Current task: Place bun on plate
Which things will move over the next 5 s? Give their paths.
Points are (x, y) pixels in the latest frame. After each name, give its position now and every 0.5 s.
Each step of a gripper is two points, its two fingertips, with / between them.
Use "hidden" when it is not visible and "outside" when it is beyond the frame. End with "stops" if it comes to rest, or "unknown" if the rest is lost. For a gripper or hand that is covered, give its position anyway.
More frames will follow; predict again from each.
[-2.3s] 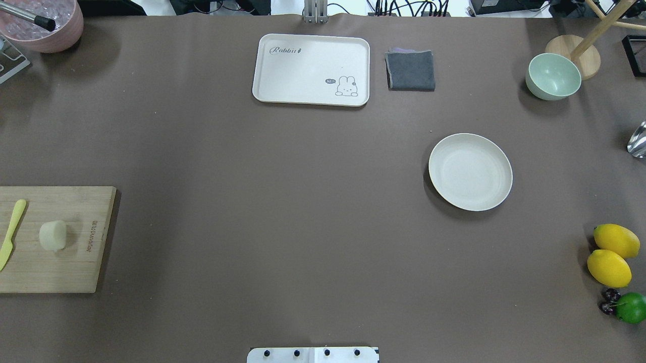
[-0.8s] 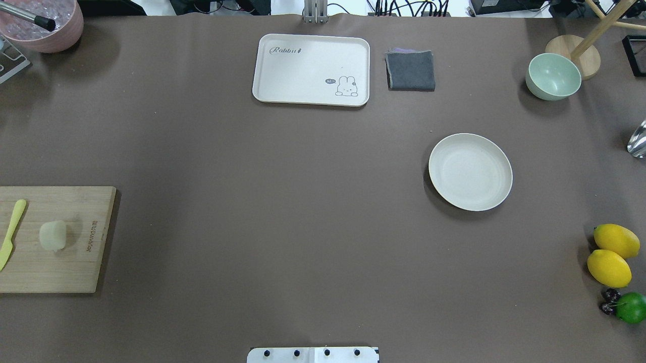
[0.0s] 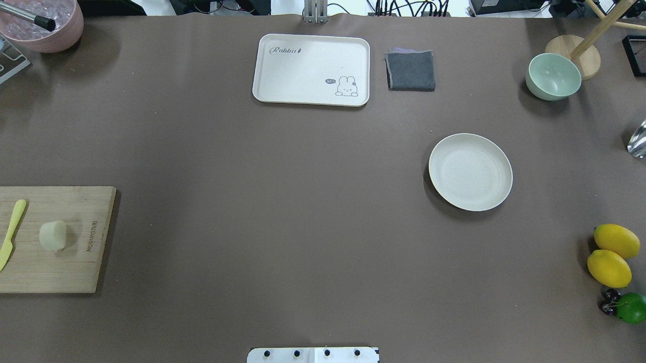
round white plate: (470, 172) (470, 172) (470, 172) (468, 172) (446, 162) (390, 151) (314, 176) (305, 188) (297, 200) stops
robot's left gripper: outside outside outside outside outside outside outside outside outside outside/(21, 162) (14, 209)/(46, 215)
robot's right gripper: outside (545, 157)/(577, 167) (495, 162)/(522, 171) (495, 176)/(511, 180) (490, 172)/(492, 172) (427, 163)/(428, 164) (350, 194)/(351, 195) (331, 215)/(335, 218) (343, 171)/(378, 189) (444, 112)/(486, 123) (536, 117)/(580, 120)

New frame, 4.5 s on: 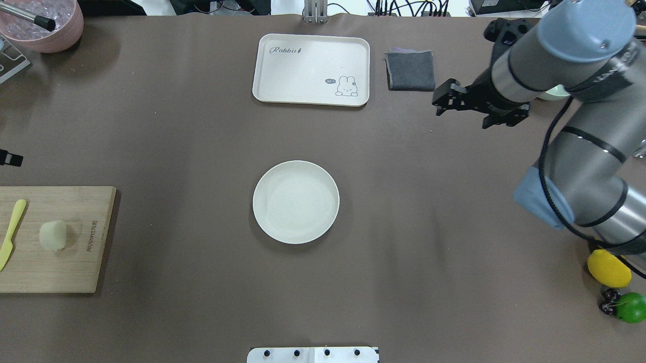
pale steamed bun: (53, 236) (53, 236) (56, 235) (59, 233) (72, 227) (133, 202) (220, 195) (280, 205) (287, 209) stops
robot's left gripper: outside/(18, 157) (12, 206)/(44, 213) (35, 228)/(68, 232) (48, 231)/(67, 234) (71, 226)/(75, 226) (136, 199)/(139, 200) (227, 187)/(230, 187) (288, 203)/(291, 202) (284, 206)/(304, 204) (284, 204)/(316, 200) (256, 188)/(293, 186)
robot's right gripper: (436, 113)/(478, 125) (532, 116)/(576, 119) (560, 123)/(604, 125) (563, 124)/(607, 126) (603, 123)/outside outside outside outside outside outside outside

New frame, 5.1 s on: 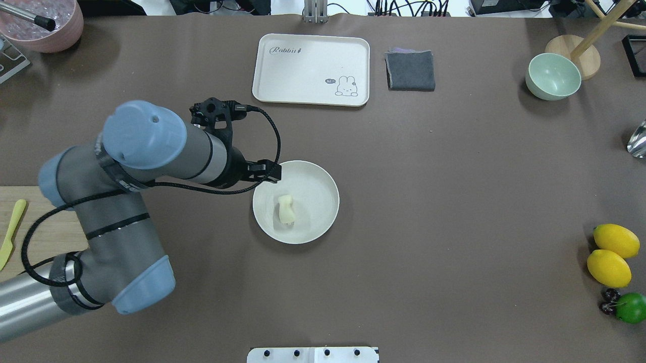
robot's left gripper: (235, 178)/(274, 177) (111, 115)/(157, 128) outside outside outside outside outside stops

